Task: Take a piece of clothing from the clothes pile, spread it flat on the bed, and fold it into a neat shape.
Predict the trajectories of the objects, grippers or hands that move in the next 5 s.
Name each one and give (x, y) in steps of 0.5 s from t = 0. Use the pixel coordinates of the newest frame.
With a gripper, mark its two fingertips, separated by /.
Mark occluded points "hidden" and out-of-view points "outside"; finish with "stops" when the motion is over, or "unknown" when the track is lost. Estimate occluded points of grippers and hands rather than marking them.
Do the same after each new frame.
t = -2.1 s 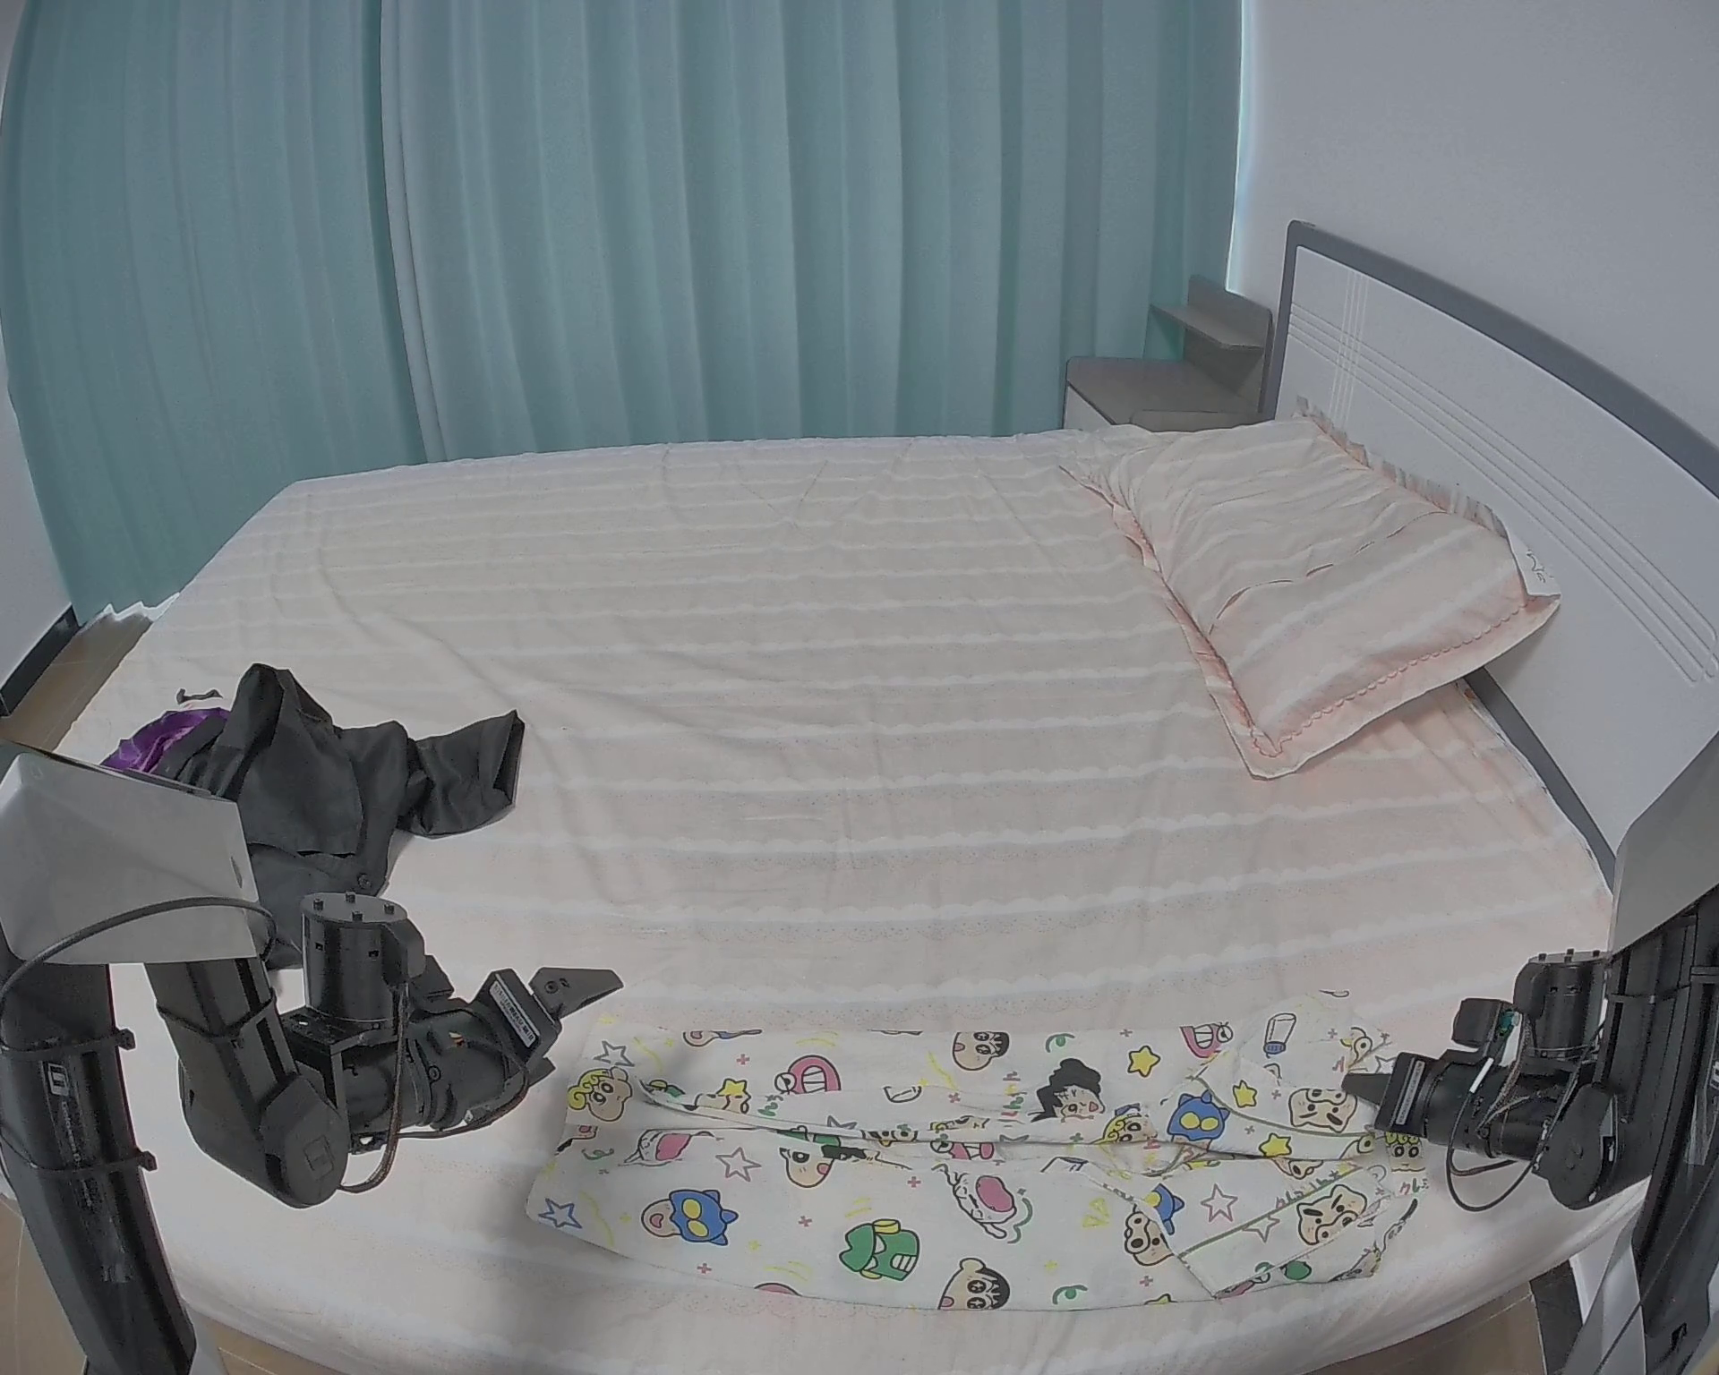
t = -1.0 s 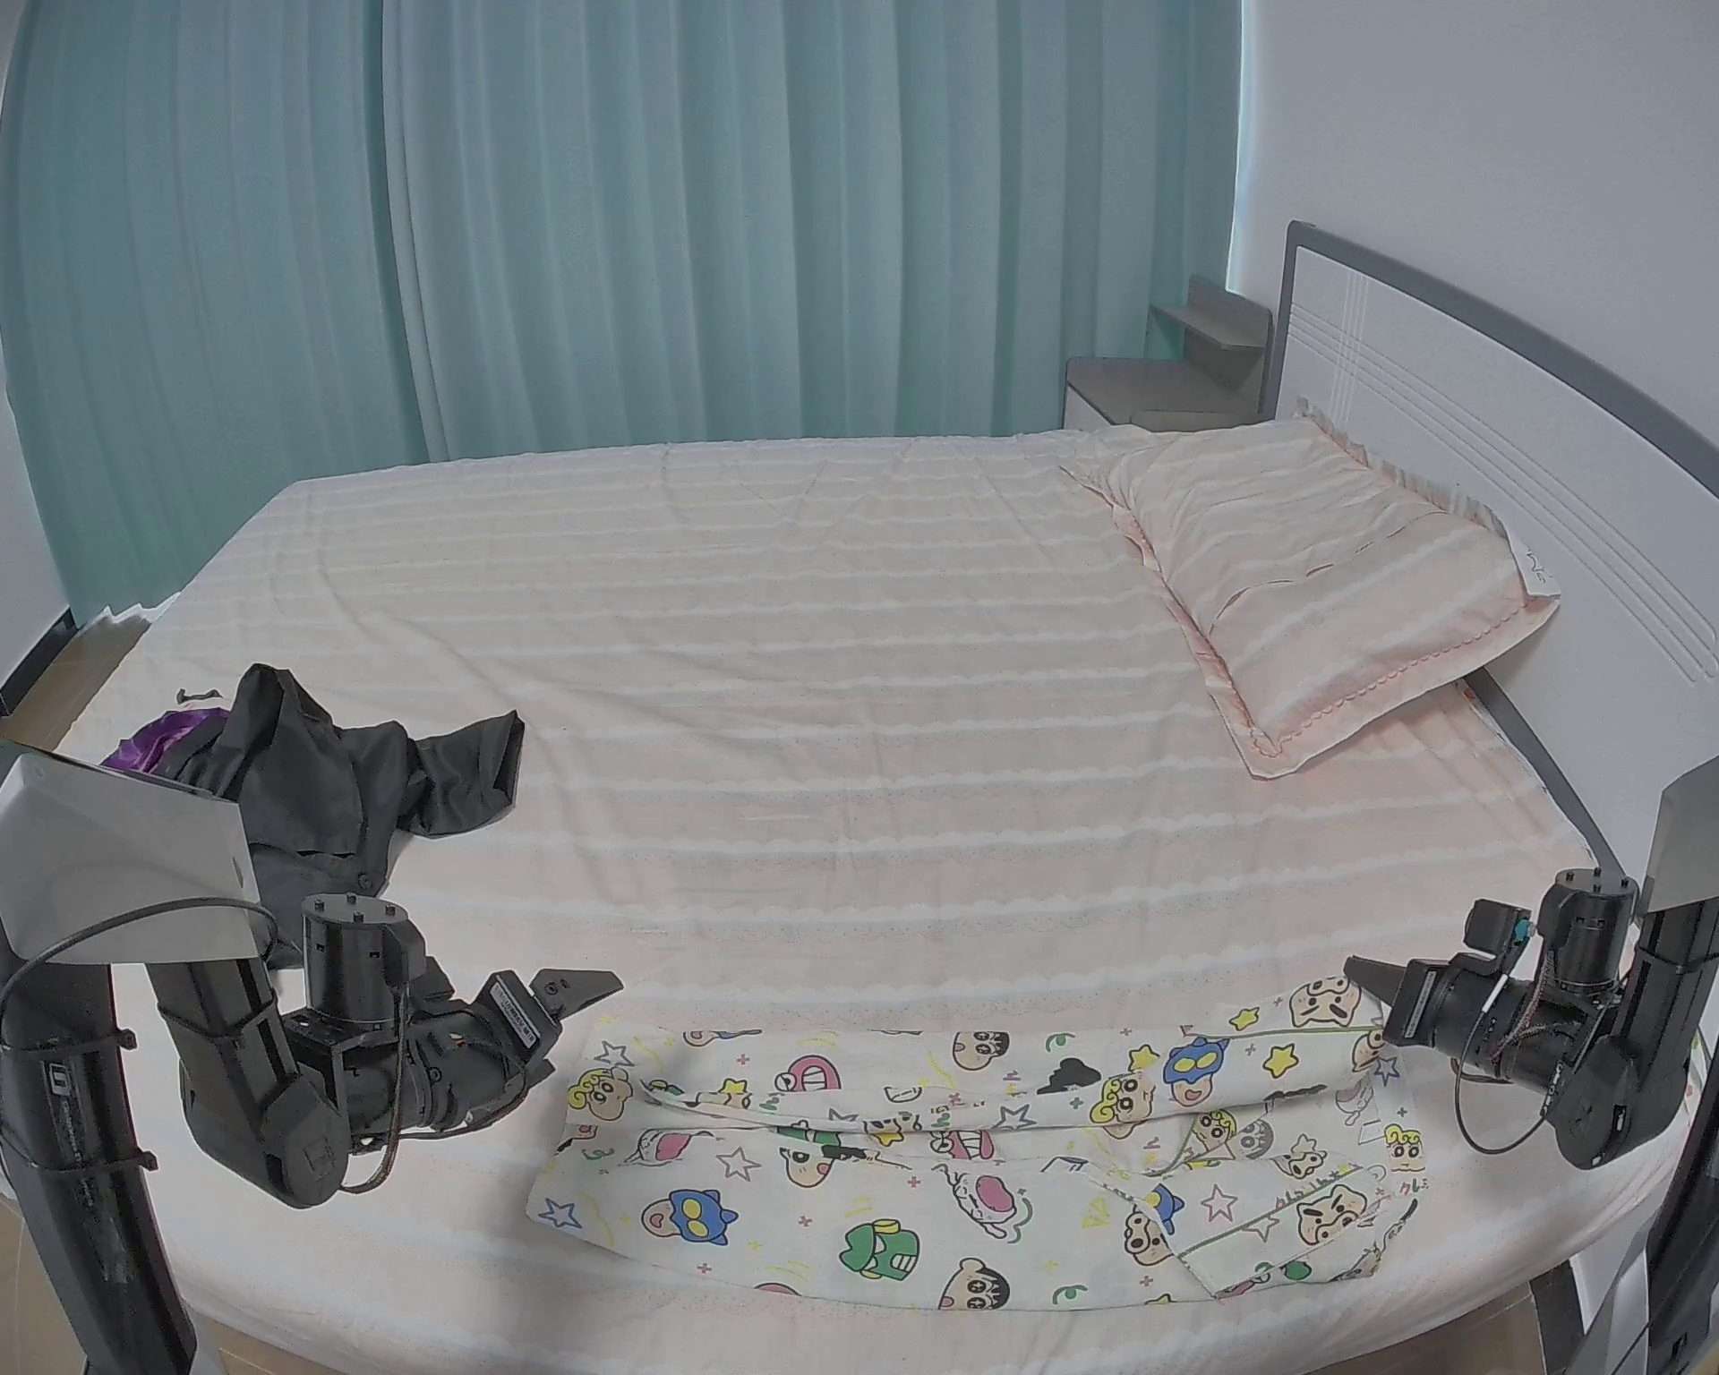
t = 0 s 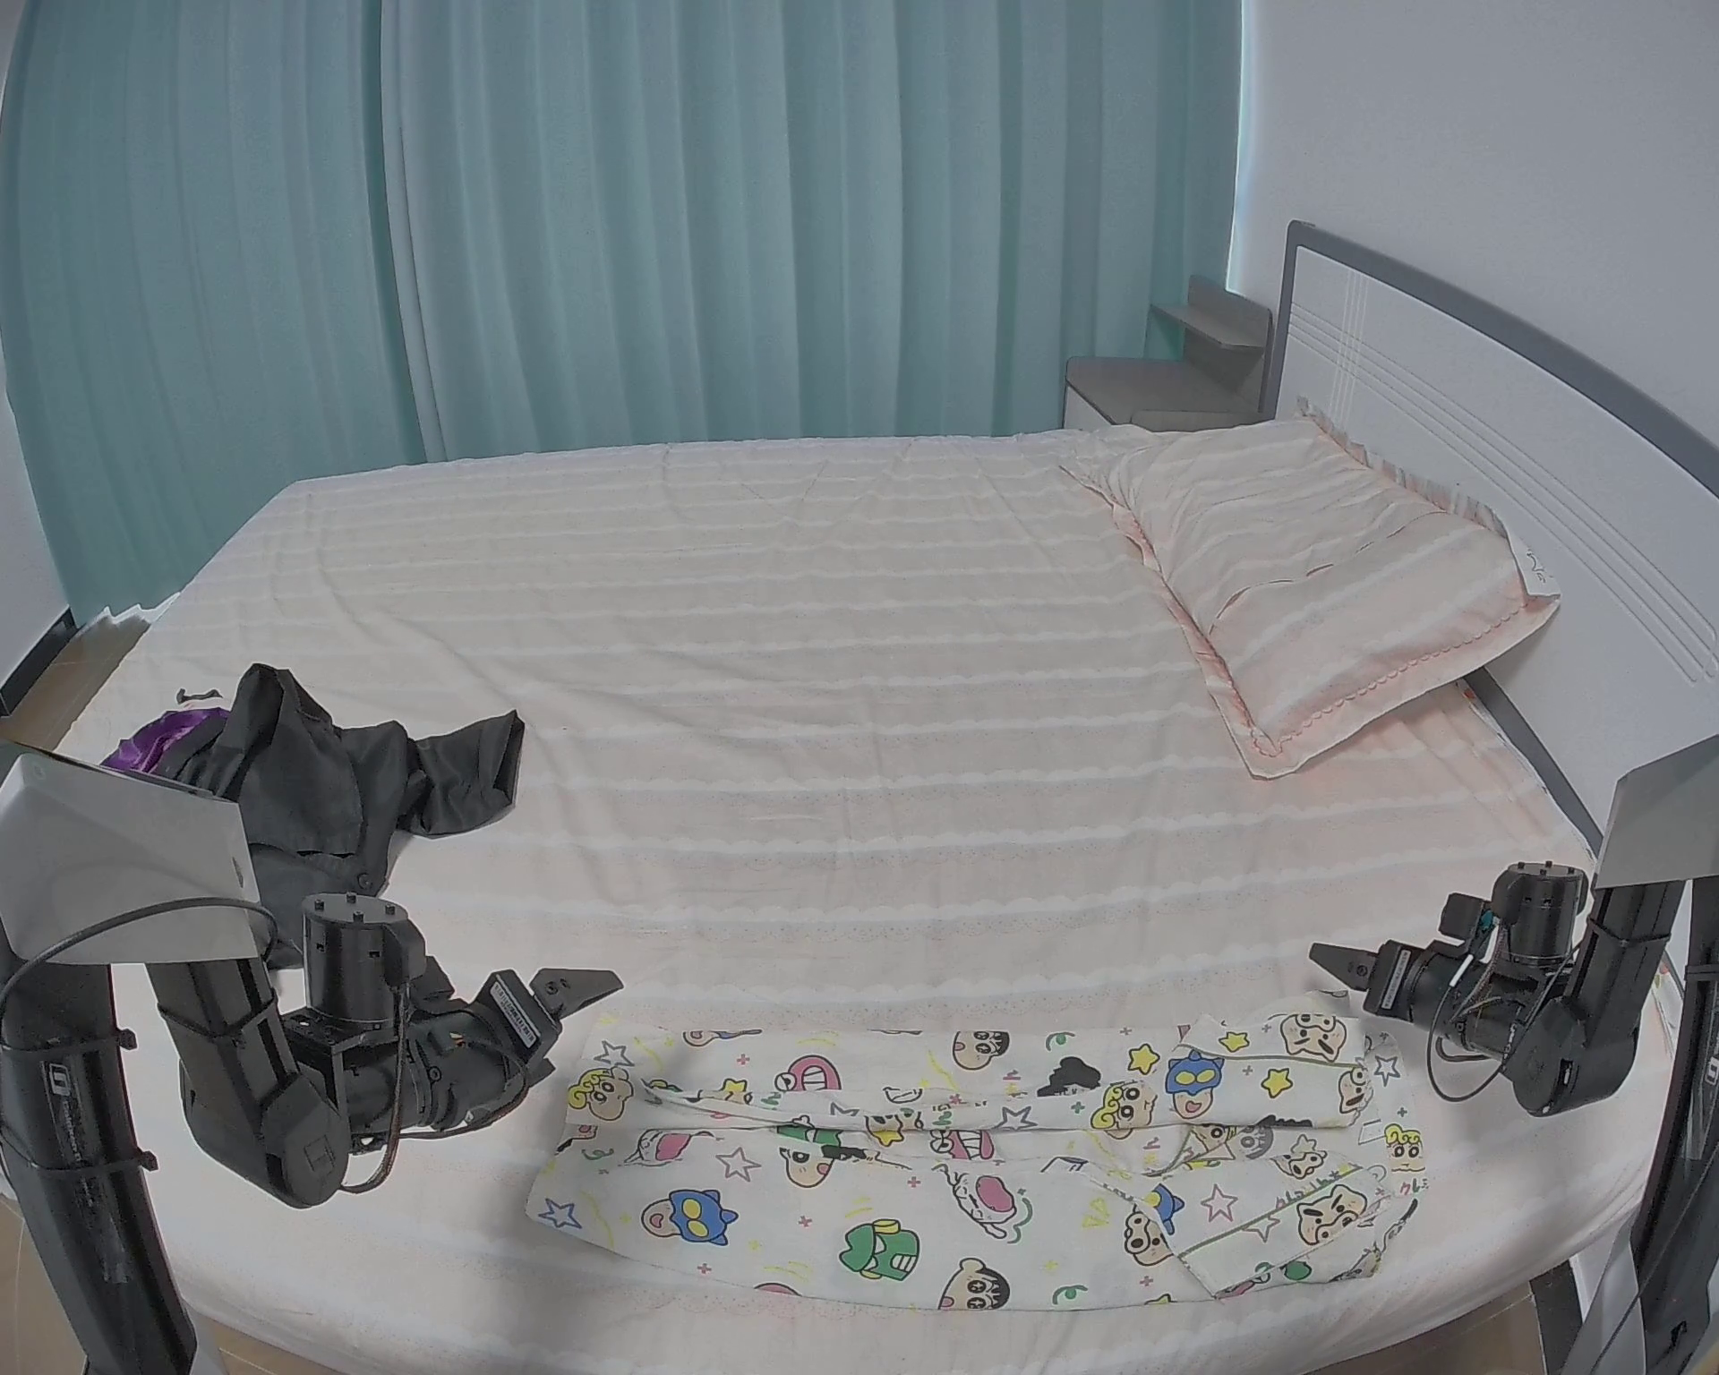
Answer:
robot's right gripper: (1317, 950)/(1383, 966) (1350, 992)/(1415, 1018) (1292, 1010)/(1360, 1026) (1333, 1005)/(1336, 1006) (1325, 962)/(1329, 962) (1301, 963)/(1372, 982) (1341, 1021)/(1407, 1042) (1282, 1053)/(1352, 1061) (1298, 1063)/(1302, 1064) (1329, 1080)/(1333, 1080) (1333, 1123)/(1341, 1125)

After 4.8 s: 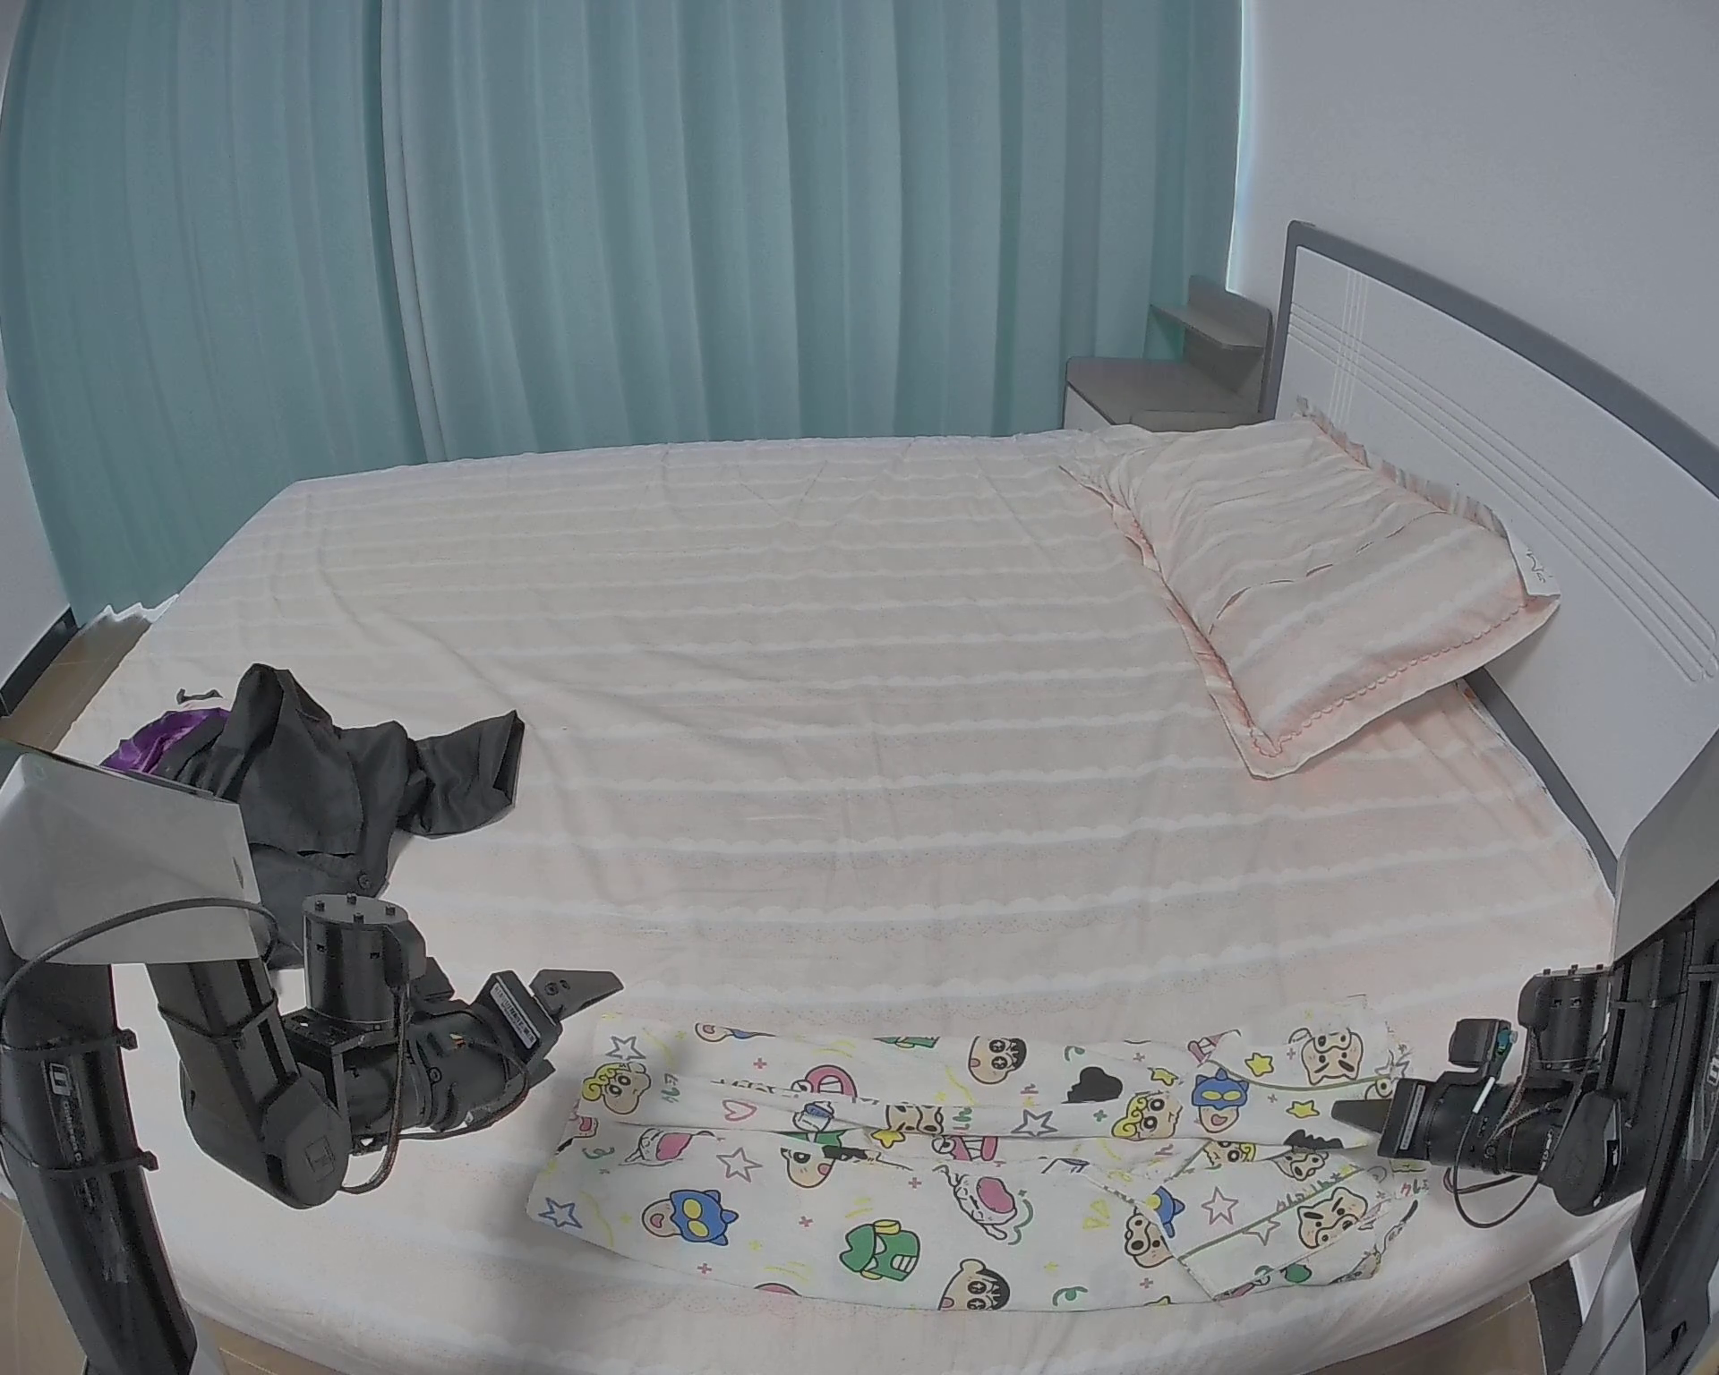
white cartoon-print shirt: (991, 1163) (991, 1163) (991, 1163) (987, 1127) (1017, 1115) (1056, 1109) stops
robot's left gripper: (551, 1064)/(616, 984) (551, 1064)/(616, 983) (564, 1069)/(630, 990) (577, 1086)/(649, 1010) (580, 1085)/(651, 1009) (598, 1056)/(672, 981) (667, 1028)/(767, 969) (700, 1032)/(806, 996) (732, 1048)/(737, 1046) (697, 1120)/(702, 1120) (690, 1095)/(696, 1094)
robot's right gripper: (1338, 1108)/(1342, 1108) (1309, 1118)/(1376, 1130) (1376, 999)/(1436, 1050) (1368, 959)/(1424, 1018) (1360, 957)/(1417, 1016) (1356, 957)/(1415, 1015) (1341, 951)/(1401, 1013) stops

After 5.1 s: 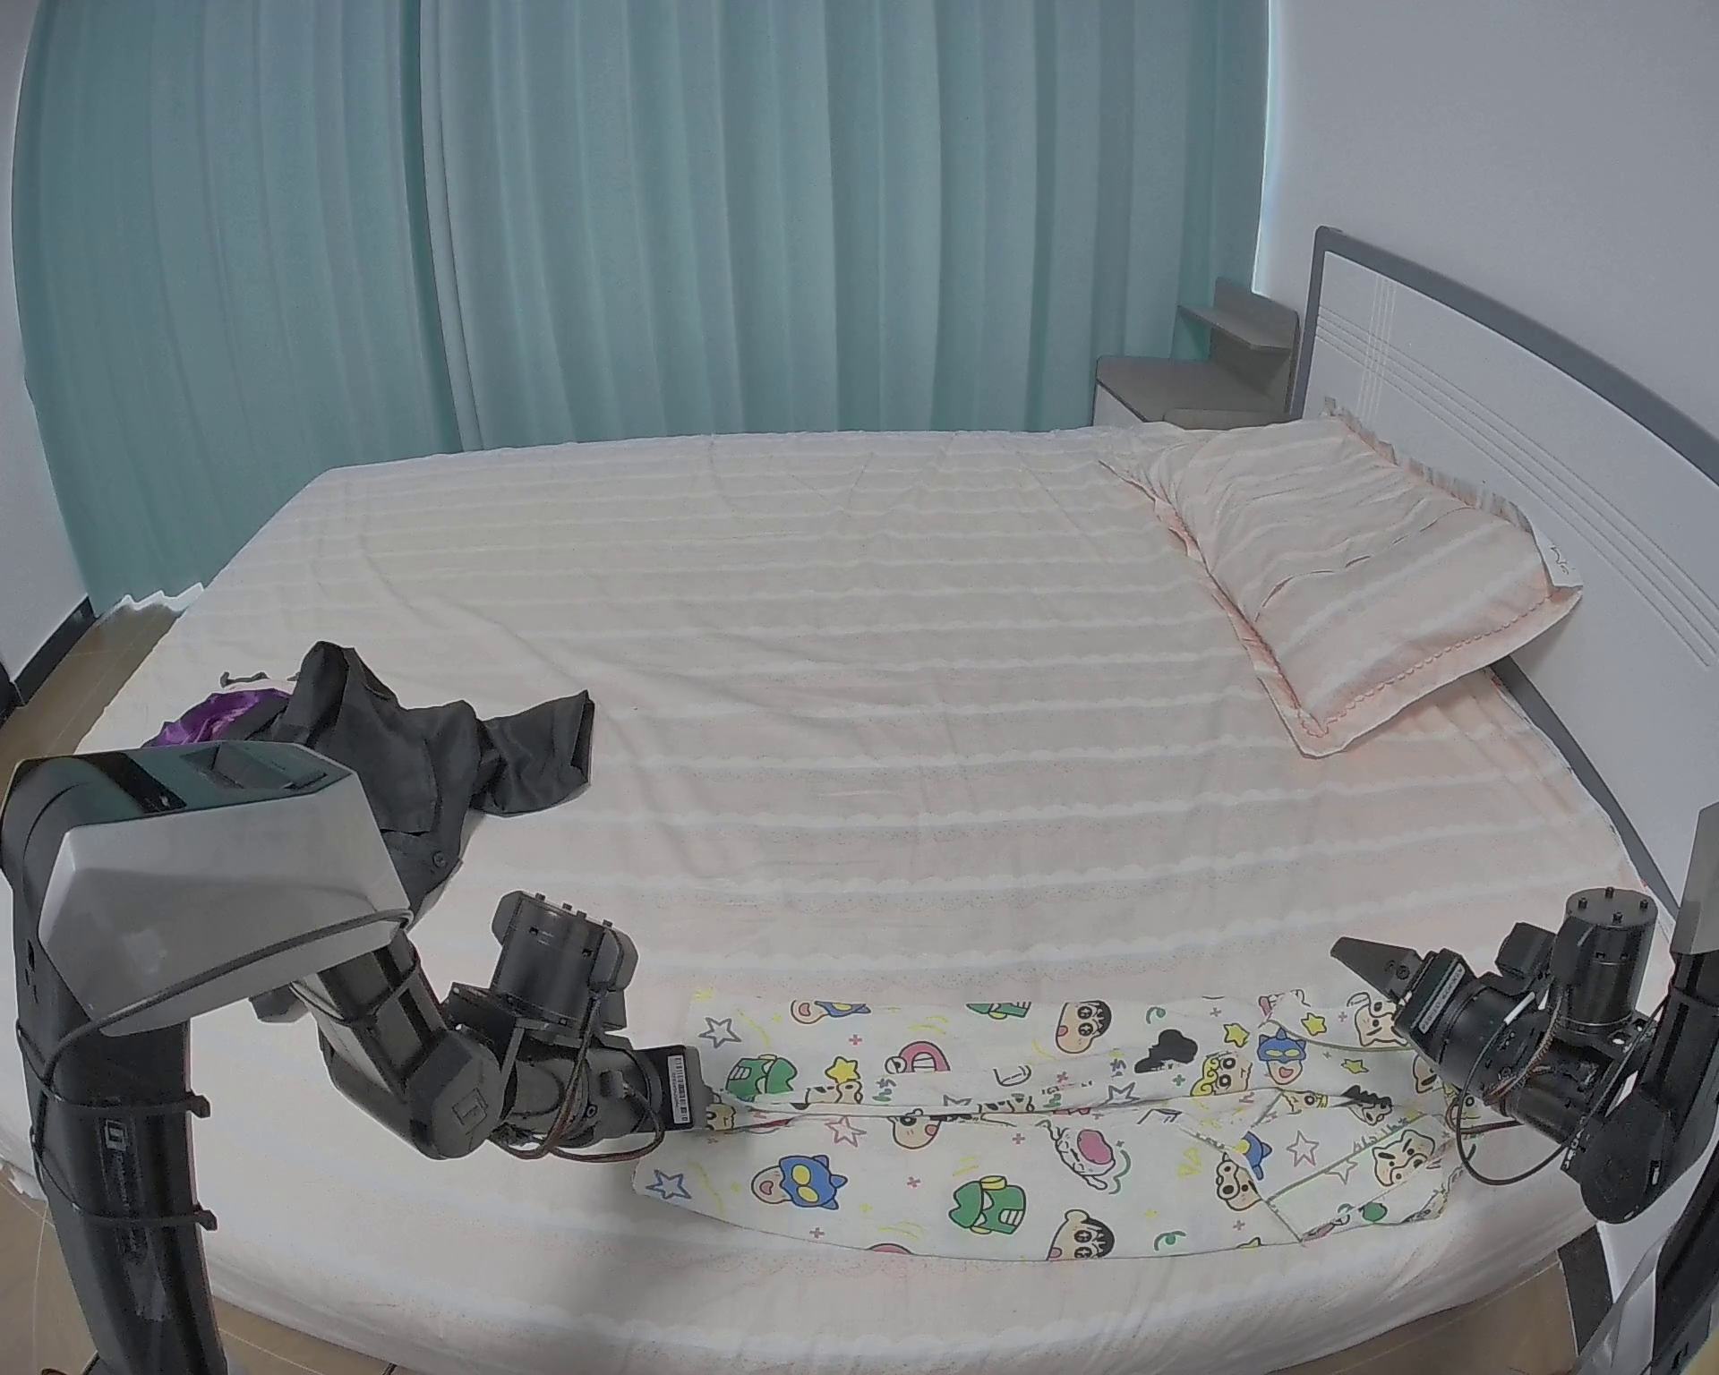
robot's left gripper: (680, 1097)/(705, 1094) (624, 1055)/(736, 1021) (672, 1032)/(783, 1001) (715, 1036)/(745, 1029) (724, 1017)/(729, 1016) (721, 970)/(726, 969) (715, 952)/(719, 950) (717, 953)/(722, 951) (655, 977)/(753, 933) (609, 1007)/(699, 948) (607, 1010)/(694, 948)
robot's right gripper: (1340, 948)/(1398, 1013) (1340, 948)/(1398, 1013) (1340, 949)/(1398, 1013) (1340, 949)/(1398, 1014) (1339, 952)/(1397, 1016) (1339, 952)/(1397, 1016) (1337, 956)/(1395, 1021) (1349, 961)/(1408, 1025) (1372, 1001)/(1438, 1056) (1375, 1047)/(1444, 1097) (1399, 1055)/(1404, 1059)

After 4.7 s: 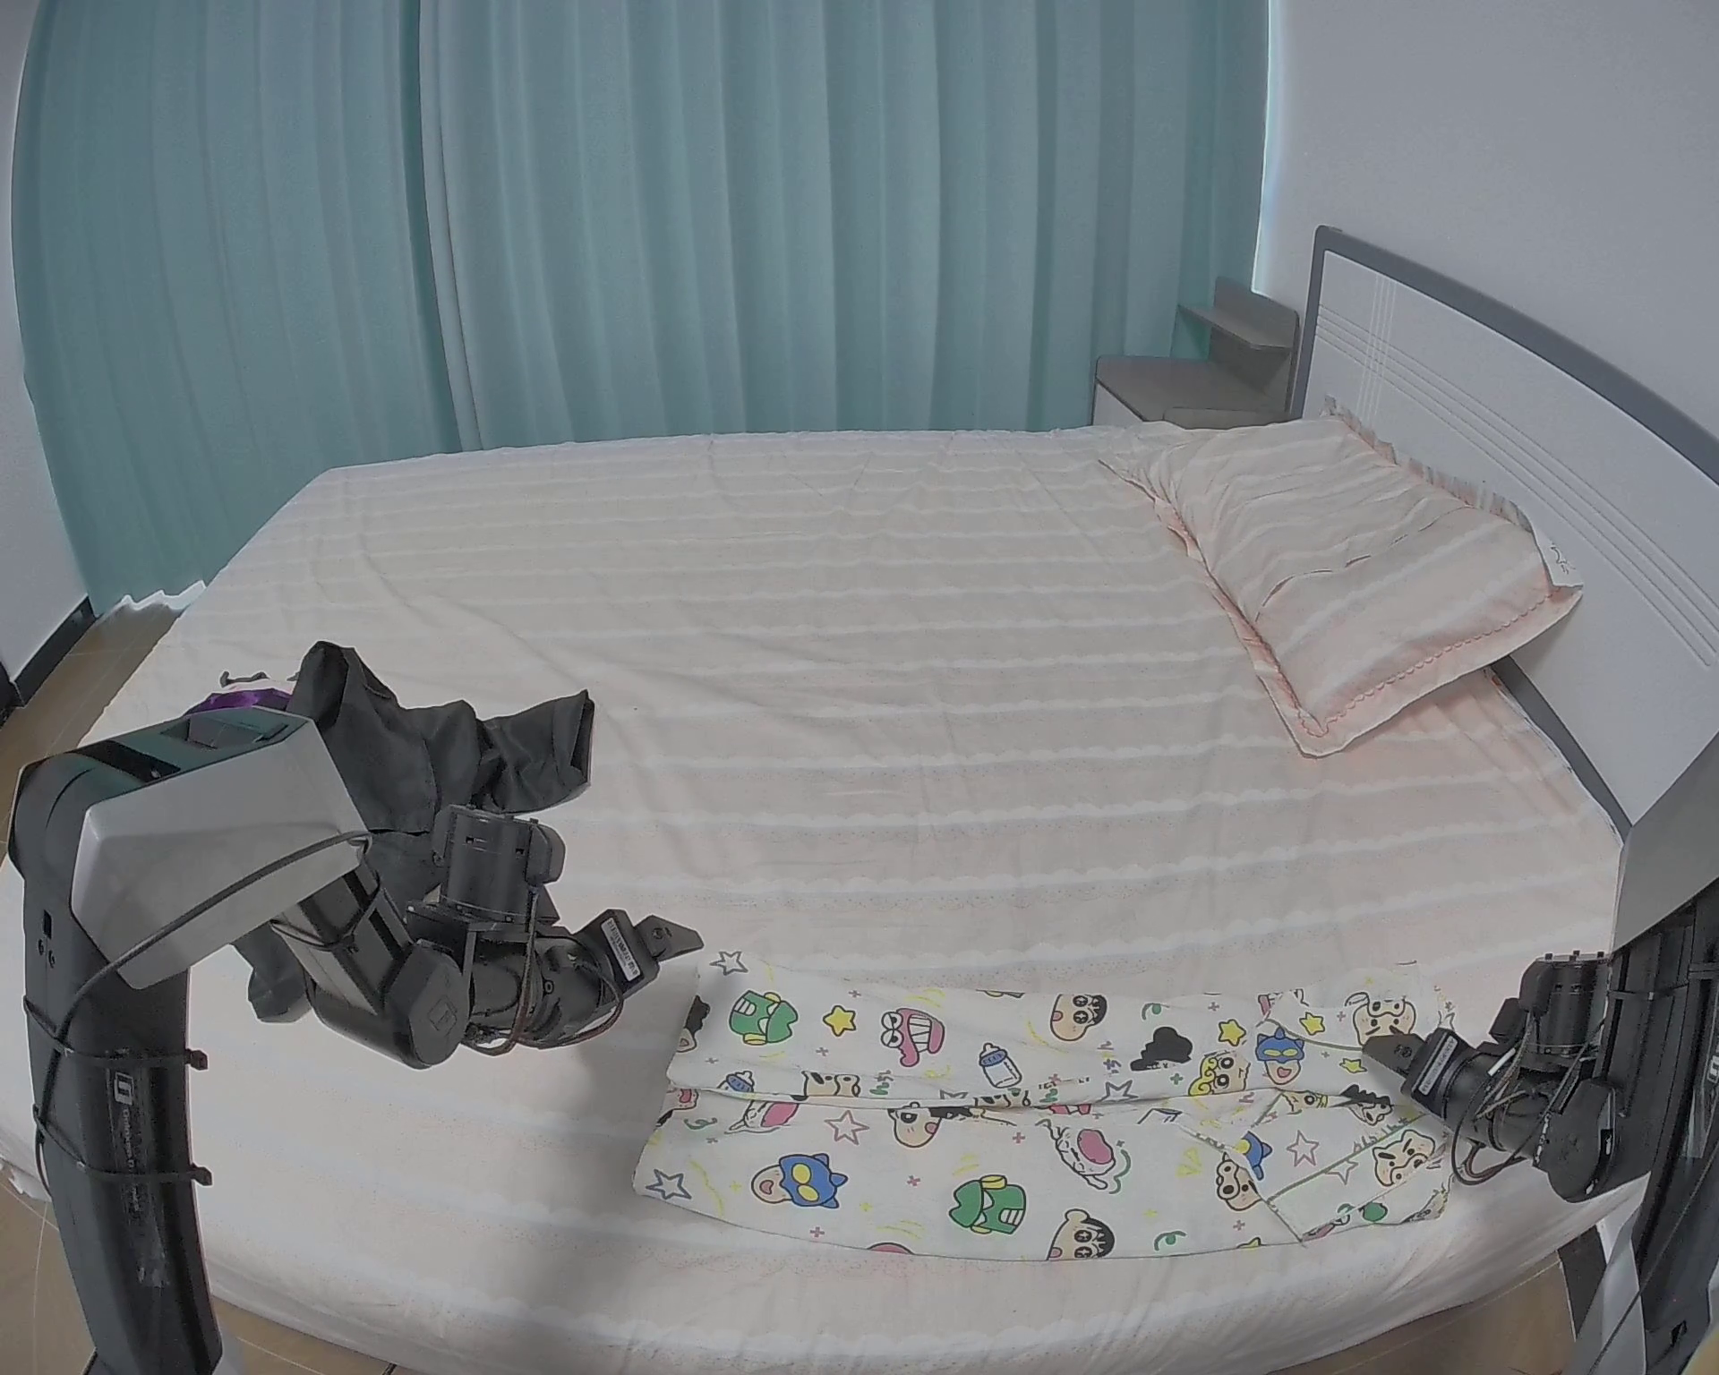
robot's left gripper: (608, 1004)/(695, 943) (607, 1011)/(694, 949) (610, 1017)/(701, 960) (646, 1057)/(756, 1045) (651, 1077)/(767, 1086) (654, 1077)/(769, 1087) (641, 1072)/(758, 1058) (655, 1057)/(773, 1050) (678, 1073)/(797, 1075) (730, 1081)/(740, 1082) (718, 1067)/(725, 1067)
robot's right gripper: (1370, 1046)/(1434, 1094) (1408, 1047)/(1411, 1050) (1390, 1038)/(1436, 1075) (1425, 983)/(1491, 1035) (1442, 951)/(1507, 1004) stops

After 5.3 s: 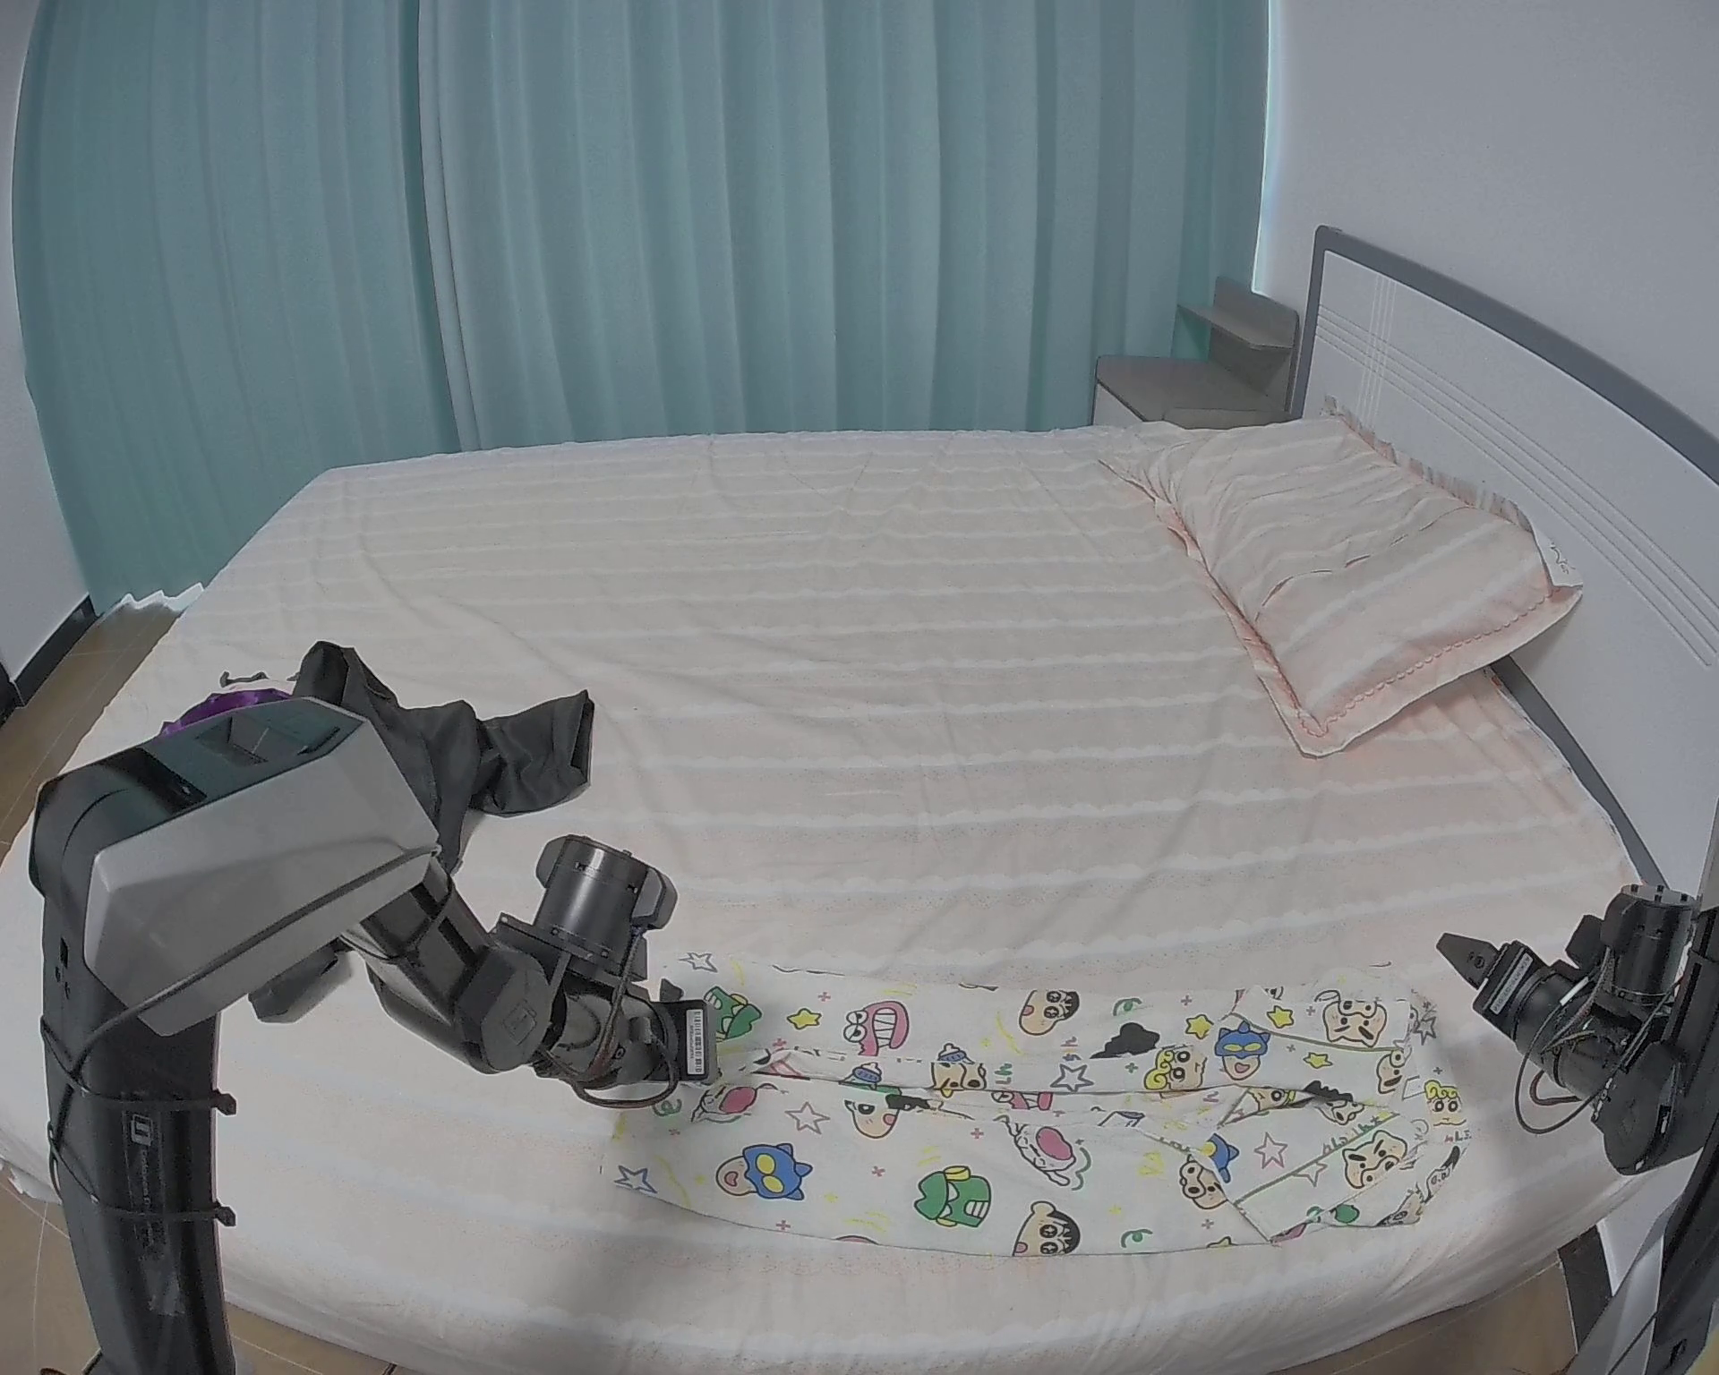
white cartoon-print shirt: (1034, 1106) (965, 1100) (798, 1085) (689, 1074) (722, 1081) (827, 1084) (860, 1082) (873, 1084) (876, 1093) (878, 1101) (876, 1085)
robot's left gripper: (678, 1053)/(685, 1052) (604, 1019)/(610, 1018) (409, 960)/(415, 958) (283, 888)/(288, 885) (471, 900)/(478, 897) (812, 926)/(821, 923) (943, 926)/(952, 923) (959, 921)/(972, 917) (889, 945)/(1035, 899) (729, 1019)/(863, 956) (602, 1108)/(705, 1020)
robot's right gripper: (1446, 943)/(1510, 998) (1446, 944)/(1509, 998) (1446, 945)/(1509, 1000) (1451, 940)/(1514, 995) (1452, 939)/(1514, 995) (1451, 939)/(1514, 995) (1449, 942)/(1512, 997) (1447, 945)/(1510, 999) (1446, 946)/(1510, 1001) (1440, 951)/(1504, 1004) (1415, 965)/(1482, 1015)

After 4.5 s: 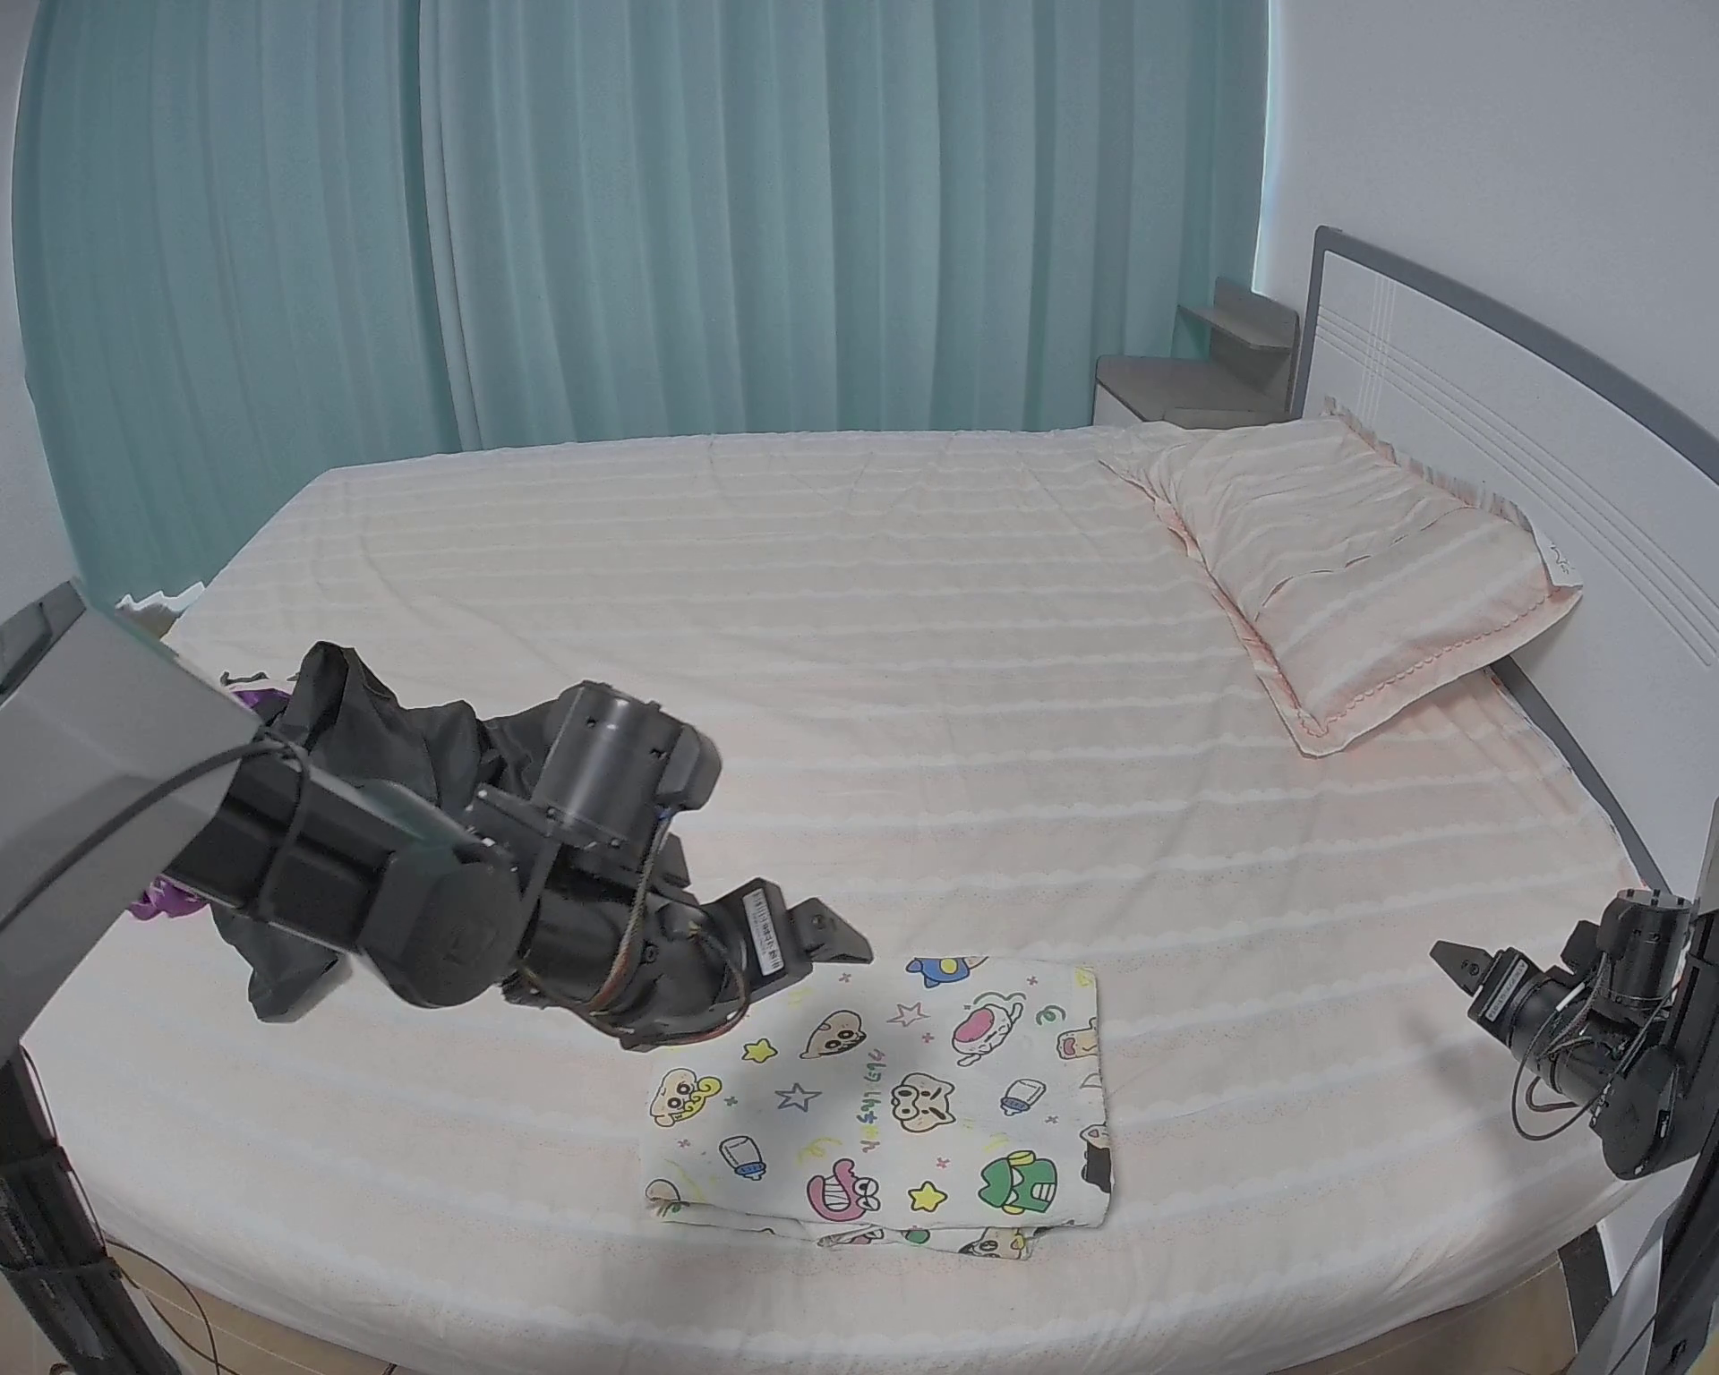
white cartoon-print shirt: (878, 1101) (876, 1085) (874, 1068) (886, 1055) (945, 1059) (997, 1069) (997, 1069) (997, 1069) (1010, 1074) stops
robot's left gripper: (729, 1019)/(863, 956) (602, 1108)/(705, 1020) (580, 1125)/(660, 1029) stops
robot's right gripper: (1440, 951)/(1504, 1004) (1415, 965)/(1482, 1015) (1381, 988)/(1453, 1033) (1363, 999)/(1435, 1045) (1289, 1018)/(1362, 1070) (1193, 1109)/(1287, 1119) (1154, 1144)/(1226, 1139) (1195, 1158)/(1200, 1158) (1224, 1181)/(1228, 1181) (1216, 1187)/(1252, 1179) (1189, 1038)/(1277, 1032)

